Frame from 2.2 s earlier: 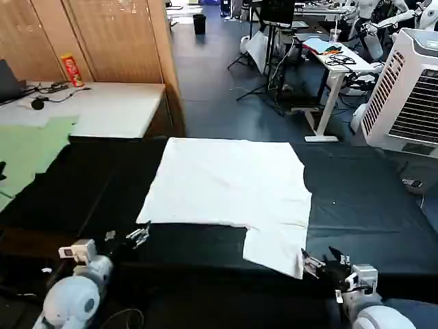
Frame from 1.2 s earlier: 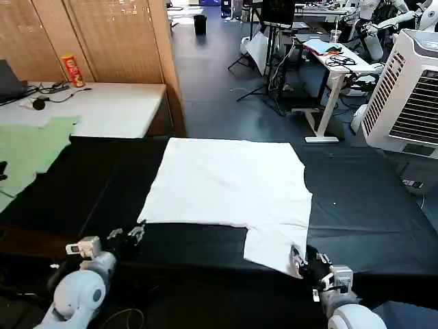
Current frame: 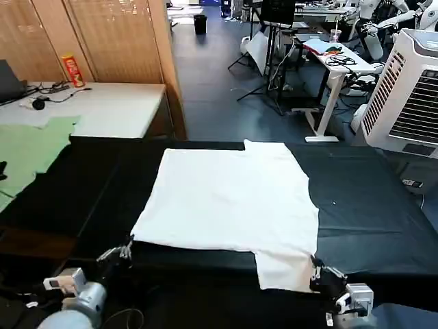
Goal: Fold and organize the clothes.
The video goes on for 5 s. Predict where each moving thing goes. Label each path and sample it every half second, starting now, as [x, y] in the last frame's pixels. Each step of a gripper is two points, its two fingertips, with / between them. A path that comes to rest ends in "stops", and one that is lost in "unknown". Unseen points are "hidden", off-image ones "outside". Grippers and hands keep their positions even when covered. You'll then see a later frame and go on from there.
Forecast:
white T-shirt with logo: [234, 207] [231, 194] [228, 184] [228, 183] [229, 184] [229, 186] [229, 195] [228, 208] stops
robot's left gripper: [135, 234]/[135, 234] [135, 203]/[135, 203] [130, 189]/[152, 186] [128, 192]/[150, 189] [137, 205]/[154, 202] [145, 207]/[145, 207] [134, 223]/[134, 223] [114, 241]/[140, 240] [117, 207]/[142, 205] [147, 160]/[167, 158] [151, 159]/[168, 157]
robot's right gripper: [308, 233]/[310, 232] [303, 193]/[305, 193] [281, 187]/[302, 184] [291, 203]/[313, 200] [299, 214]/[312, 212] [306, 218]/[308, 218] [314, 240]/[316, 240] [303, 250]/[328, 247] [300, 179]/[324, 176] [285, 154]/[305, 153] [277, 157]/[296, 156]

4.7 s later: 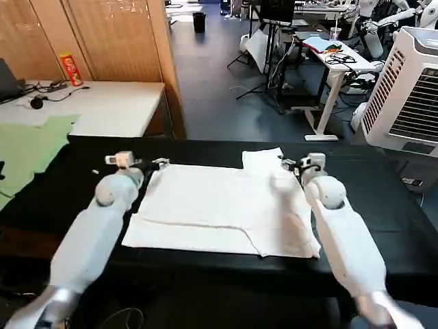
white T-shirt with logo: [227, 209] [227, 209] [227, 209] [227, 208] [223, 207] [221, 216] [219, 222] [218, 225] stops
robot's left gripper: [153, 156]/[171, 154] [151, 161]/[168, 159] [160, 162]/[164, 162] [161, 161]/[163, 161] [153, 156]/[156, 156] [145, 175]/[148, 175] [141, 196]/[144, 196] [132, 213]/[138, 214] [119, 219]/[143, 222] [134, 198]/[155, 196] [144, 196]/[151, 194]
robot's right gripper: [279, 154]/[298, 154] [279, 160]/[297, 159] [284, 163]/[286, 163] [283, 155]/[284, 155] [296, 159]/[297, 159] [299, 184]/[300, 184] [297, 210]/[298, 210] [297, 217]/[299, 216] [298, 210]/[321, 206] [295, 195]/[317, 194] [295, 194]/[297, 194]

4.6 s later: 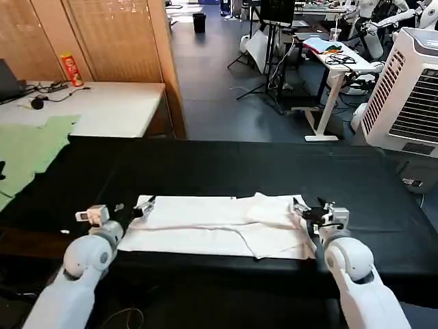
white T-shirt with logo: [218, 226] [218, 226] [218, 226] [219, 226] [220, 227] [218, 227] [215, 227] [181, 222] [172, 220] [191, 221] [204, 223]
robot's left gripper: [137, 197]/[157, 195] [144, 196]/[147, 195] [142, 196]/[142, 196] [119, 188]/[140, 187] [124, 198]/[145, 195] [135, 217]/[150, 215] [143, 219]/[143, 219] [106, 204]/[106, 204] [117, 198]/[117, 198] [206, 207]/[206, 207] [226, 206]/[249, 210]
robot's right gripper: [294, 194]/[315, 194] [294, 195]/[296, 195] [293, 197]/[294, 197] [287, 196]/[308, 196] [303, 176]/[327, 176] [302, 174]/[327, 173] [300, 174]/[324, 173] [298, 178]/[323, 177] [299, 184]/[324, 183] [306, 192]/[332, 192] [303, 193]/[328, 193]

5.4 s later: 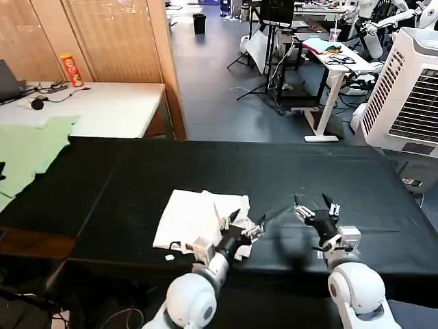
white T-shirt with logo: [205, 223] [205, 223] [205, 224] [206, 224] [207, 224] [207, 224] [207, 224] [181, 216] [109, 192] [131, 201] [182, 215]
robot's left gripper: [243, 213]/[267, 217] [179, 188]/[203, 193] [156, 193]/[181, 196] [153, 196]/[179, 199] [155, 195]/[179, 197] [157, 207]/[176, 205] [169, 214]/[170, 213] [160, 205]/[160, 205] [93, 171]/[93, 171] [138, 178]/[138, 178] [200, 199]/[224, 209]
robot's right gripper: [296, 191]/[321, 190] [234, 212]/[254, 197] [219, 228]/[231, 214] [230, 217]/[232, 215] [245, 202]/[267, 195] [262, 194]/[286, 189] [263, 192]/[286, 188] [265, 192]/[289, 188] [263, 195]/[286, 191] [260, 203]/[284, 199] [245, 212]/[268, 207]

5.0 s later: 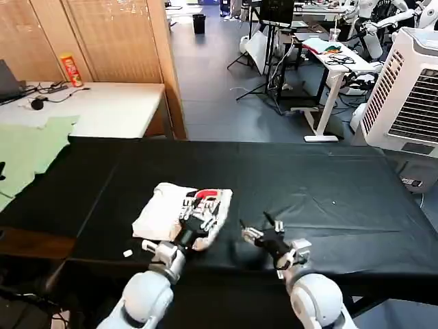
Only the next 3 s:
white T-shirt with logo: [182, 215] [186, 219] [189, 218] [208, 215] [220, 214] stops
robot's left gripper: [200, 199]/[224, 209] [191, 189]/[215, 199] [181, 191]/[205, 200] [162, 195]/[187, 203] [155, 212]/[180, 216] [136, 240]/[163, 241] [131, 259]/[159, 259]
robot's right gripper: [245, 212]/[268, 207] [220, 222]/[240, 220] [229, 218]/[230, 218] [247, 206]/[265, 206] [277, 205]/[300, 200] [292, 235]/[319, 229] [297, 261]/[326, 257]

